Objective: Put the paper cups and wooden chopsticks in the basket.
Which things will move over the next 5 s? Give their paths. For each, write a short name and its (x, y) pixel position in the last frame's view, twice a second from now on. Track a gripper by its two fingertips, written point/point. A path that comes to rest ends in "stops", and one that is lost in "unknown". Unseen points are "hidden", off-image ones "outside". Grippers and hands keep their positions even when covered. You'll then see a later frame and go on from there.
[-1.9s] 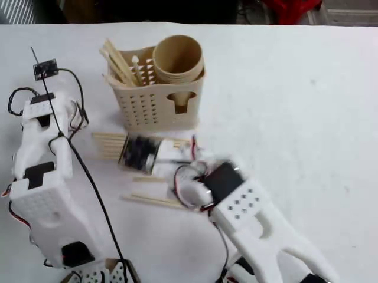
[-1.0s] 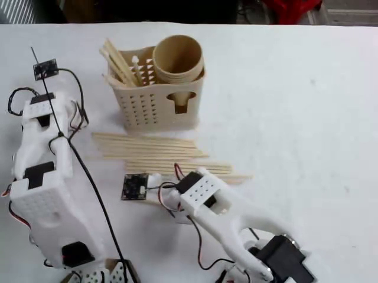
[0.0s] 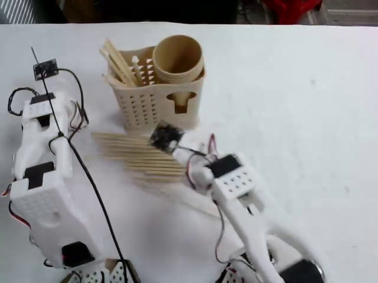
wooden chopstick: (182, 199) (149, 118) (116, 37) (117, 34) (124, 55) (126, 62) (126, 62) (126, 62) (126, 62) hidden hidden
wooden chopstick: (177, 200) (176, 201) (175, 203) (175, 203) (175, 203) (175, 203) (175, 203) (175, 200) (175, 196) (154, 159) (118, 100)
right gripper: (185, 197)/(188, 193) (149, 118)/(153, 115) (112, 40)/(119, 36) (105, 26)/(113, 22) (115, 37)/(127, 30) (150, 133)/(158, 124) (163, 186)/(168, 175) (165, 198)/(168, 189) (165, 194)/(168, 188) (146, 158)/(149, 153) (114, 101)/(118, 96)

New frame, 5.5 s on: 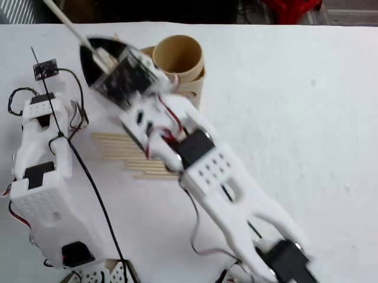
wooden chopstick: (83, 41) (104, 52) (124, 64) stops
wooden chopstick: (198, 175) (198, 175) (198, 175) (198, 175) (198, 175) (196, 175) (193, 175) (192, 175) (186, 167) (172, 147) (141, 91)
right gripper: (81, 44)/(88, 39) (103, 51)/(113, 44) (125, 58)/(138, 50) (160, 169)/(164, 157) (172, 181)/(174, 170) (173, 180)/(174, 171) (172, 179)/(174, 173) (172, 180)/(174, 172) (169, 171)/(171, 162) (162, 147)/(165, 142) (134, 90)/(140, 86)

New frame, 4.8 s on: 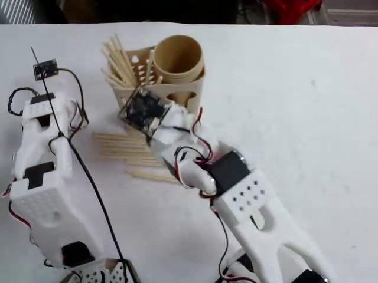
wooden chopstick: (164, 136) (121, 53) (107, 31) (105, 31) (113, 30) (124, 56) (125, 64) stops
wooden chopstick: (185, 182) (185, 182) (185, 182) (185, 182) (185, 182) (185, 182) (185, 182) (185, 181) (181, 176) (177, 171) (153, 127)
right gripper: (158, 133)/(161, 130) (107, 46)/(114, 42) (84, 14)/(92, 9) (84, 17)/(92, 12) (95, 16)/(103, 10) (112, 28)/(124, 21) (141, 109)/(149, 99) (167, 185)/(169, 173) (168, 178)/(169, 169) (168, 171)/(170, 166) (146, 126)/(150, 122)

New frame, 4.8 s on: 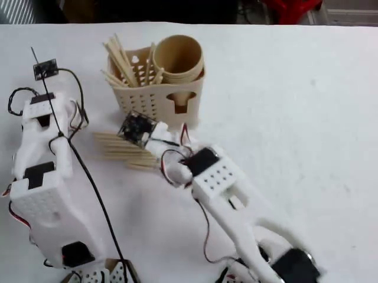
wooden chopstick: (174, 167) (121, 66) (117, 31) (124, 49) (124, 58) (123, 63) stops
wooden chopstick: (178, 163) (178, 163) (178, 163) (178, 163) (178, 163) (178, 163) (178, 163) (178, 163) (177, 163) (156, 126) (131, 80)
right gripper: (168, 167)/(170, 163) (114, 65)/(120, 60) (100, 19)/(108, 14) (105, 20)/(117, 12) (128, 76)/(139, 67) (155, 143)/(163, 135) (169, 170)/(171, 159) (171, 171)/(172, 161) (171, 167)/(172, 161) (154, 132)/(157, 127) (133, 90)/(139, 84)

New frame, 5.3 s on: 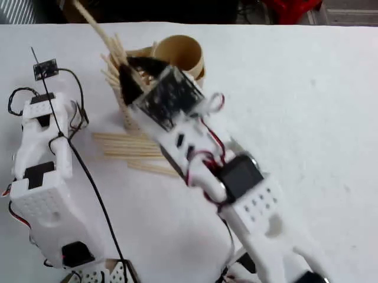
wooden chopstick: (116, 52) (102, 29) hidden hidden hidden (151, 84) stops
right gripper: (121, 64)/(128, 58) (83, 20)/(90, 14) (84, 31)/(95, 21) (135, 118)/(144, 108) (153, 152)/(157, 141) (166, 174)/(168, 163) (171, 177)/(173, 166) (174, 178)/(176, 169) (175, 180)/(177, 171) (175, 180)/(177, 171) (174, 183)/(175, 172)

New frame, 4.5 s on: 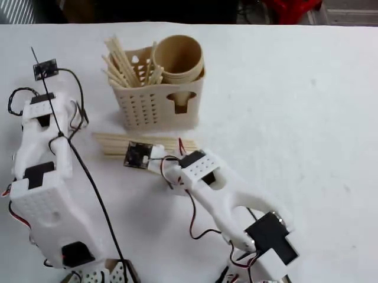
wooden chopstick: (180, 172) (180, 175) (180, 175) (180, 175) (162, 136) (140, 89) (117, 41) (108, 28) (121, 38) (126, 58) (128, 62)
right gripper: (175, 180)/(177, 171) (174, 183)/(175, 172) (172, 179)/(173, 171) (170, 176)/(171, 170) (153, 137)/(157, 132) (133, 90)/(139, 85) (113, 43)/(121, 38) (86, 8)/(94, 3) (96, 12)/(112, 3) (144, 102)/(156, 93) (167, 167)/(174, 156)

